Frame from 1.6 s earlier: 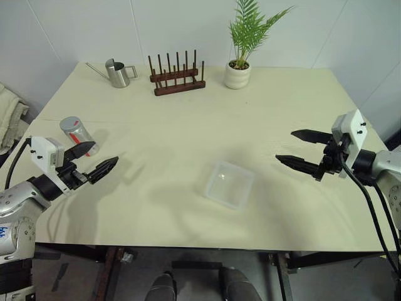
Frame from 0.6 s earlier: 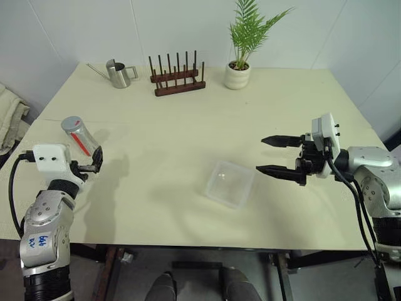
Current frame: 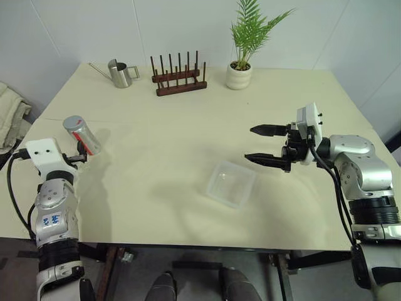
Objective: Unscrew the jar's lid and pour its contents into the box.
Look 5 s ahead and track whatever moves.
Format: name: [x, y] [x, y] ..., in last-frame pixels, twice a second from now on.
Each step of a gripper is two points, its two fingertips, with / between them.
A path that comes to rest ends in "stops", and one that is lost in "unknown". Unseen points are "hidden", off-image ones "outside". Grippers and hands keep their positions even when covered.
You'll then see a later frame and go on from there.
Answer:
silver jar with red stripe: [83, 137] [84, 137] [84, 137] [86, 135] [102, 133] [160, 134] [194, 150] [198, 150] [201, 152] [201, 162] [197, 171]
grey lid with red arrow: [73, 123] [74, 123] [75, 122] [78, 121] [95, 119] [156, 118] [193, 131] [198, 132] [202, 134] [199, 143] [196, 154]
left gripper: [46, 143]/[80, 140] [56, 136]/[87, 135] [65, 130]/[95, 129] [69, 128]/[94, 127] [87, 125]/[109, 125] [152, 122]/[168, 129] [192, 134]/[202, 148] [195, 134]/[205, 151] [198, 136]/[207, 155] [198, 144]/[204, 166] [194, 151]/[200, 177]
right gripper: [249, 130]/[244, 156] [249, 129]/[244, 155] [249, 129]/[243, 154] [250, 127]/[243, 153] [248, 122]/[239, 147] [238, 104]/[220, 128] [221, 105]/[197, 123] [210, 113]/[189, 129] [200, 120]/[182, 135] [193, 129]/[180, 148] [184, 138]/[177, 164]

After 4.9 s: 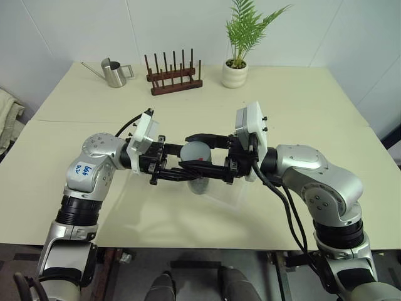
silver jar with red stripe: [197, 171] [197, 172] [197, 174] [197, 172] [190, 164] [189, 168] [197, 167] [196, 169] [194, 169] [193, 167] [193, 165]
grey lid with red arrow: [195, 154] [196, 155] [196, 157] [197, 156] [189, 147] [188, 152] [195, 150] [195, 152] [194, 152] [193, 150] [192, 148]
left gripper: [194, 151]/[200, 177] [195, 153]/[200, 178] [196, 154]/[200, 180] [197, 152]/[199, 178] [187, 146]/[195, 167] [187, 150]/[194, 172] [194, 149]/[201, 172] [194, 150]/[200, 174] [193, 150]/[199, 174] [192, 149]/[198, 171] [191, 148]/[197, 169]
right gripper: [185, 139]/[178, 164] [182, 135]/[174, 165] [180, 130]/[169, 166] [180, 132]/[171, 167] [204, 128]/[194, 161] [225, 117]/[211, 147] [184, 117]/[167, 148] [177, 126]/[163, 157] [184, 128]/[170, 160] [198, 131]/[184, 162] [213, 132]/[198, 162]

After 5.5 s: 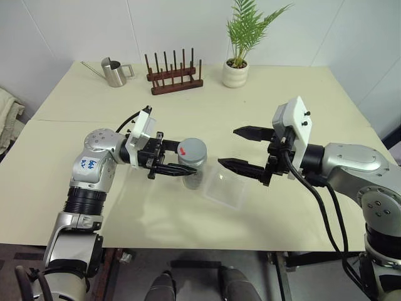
grey lid with red arrow: [192, 150] [192, 150] [193, 150] [193, 150] [194, 149] [194, 148] [194, 147] [194, 147] [194, 146] [208, 137] [232, 121]
right gripper: [233, 131]/[217, 160] [221, 106]/[202, 134] [190, 123]/[174, 152] [186, 129]/[170, 159] [194, 130]/[178, 159] [197, 132]/[182, 161] [198, 130]/[183, 160] [197, 130]/[183, 160] [196, 132]/[182, 160] [210, 125]/[197, 149] [233, 112]/[220, 130]

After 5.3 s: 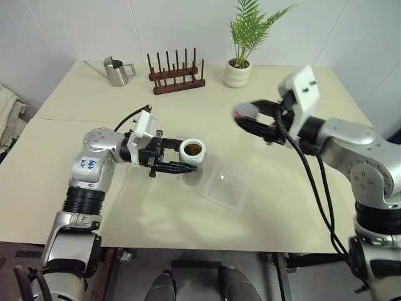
silver jar with red stripe: [192, 163] [177, 140] [191, 125] [218, 130] [242, 139] [258, 137] [247, 137] [219, 137] [190, 137] [184, 138] [184, 139]
grey lid with red arrow: [246, 112] [287, 170] [294, 183] [294, 183] [295, 183] [297, 184] [297, 184] [295, 183] [293, 181] stops
left gripper: [192, 146]/[197, 168] [175, 126]/[183, 144] [189, 111]/[197, 131] [221, 132]/[227, 133] [247, 148]/[253, 143] [258, 144]/[264, 148] [244, 139]/[252, 146] [214, 133]/[225, 140] [183, 127]/[198, 134] [175, 124]/[197, 136] [170, 130]/[190, 144]
right gripper: [246, 104]/[234, 119] [291, 164]/[277, 171] [313, 175]/[289, 182] [319, 176]/[299, 193] [321, 177]/[304, 200] [318, 175]/[299, 198] [312, 173]/[294, 196] [304, 171]/[289, 195] [297, 169]/[284, 193] [291, 166]/[280, 190] [292, 162]/[280, 185]

